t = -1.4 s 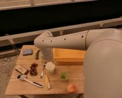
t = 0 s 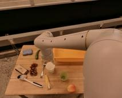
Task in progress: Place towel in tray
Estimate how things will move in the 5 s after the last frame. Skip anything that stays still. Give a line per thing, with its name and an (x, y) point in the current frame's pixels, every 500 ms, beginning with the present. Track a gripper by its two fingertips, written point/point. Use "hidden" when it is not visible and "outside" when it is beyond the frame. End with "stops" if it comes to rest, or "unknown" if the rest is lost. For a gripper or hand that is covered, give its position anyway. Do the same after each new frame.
gray-blue towel: hidden hidden (47, 51) (47, 51) (47, 51) (47, 51) (47, 51) (47, 51) (47, 51) (47, 50) (49, 48)
robot's right gripper: (42, 64)/(54, 63) (42, 64)/(54, 63) (41, 61)/(53, 60) (37, 55)/(48, 53) (38, 54)/(48, 52) (39, 53)/(49, 51) (41, 53)/(51, 51) (41, 53)/(51, 51) (42, 52)/(50, 51) (44, 52)/(47, 51) (43, 49)/(46, 48)

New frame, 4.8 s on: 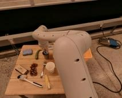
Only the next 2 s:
gray-blue towel: (47, 50) (50, 47) (53, 44) (59, 43) (63, 44)
robot's right gripper: (43, 50)/(47, 50) (43, 46)/(47, 45) (48, 44)/(52, 44) (52, 44)/(60, 43) (55, 42)/(67, 43)

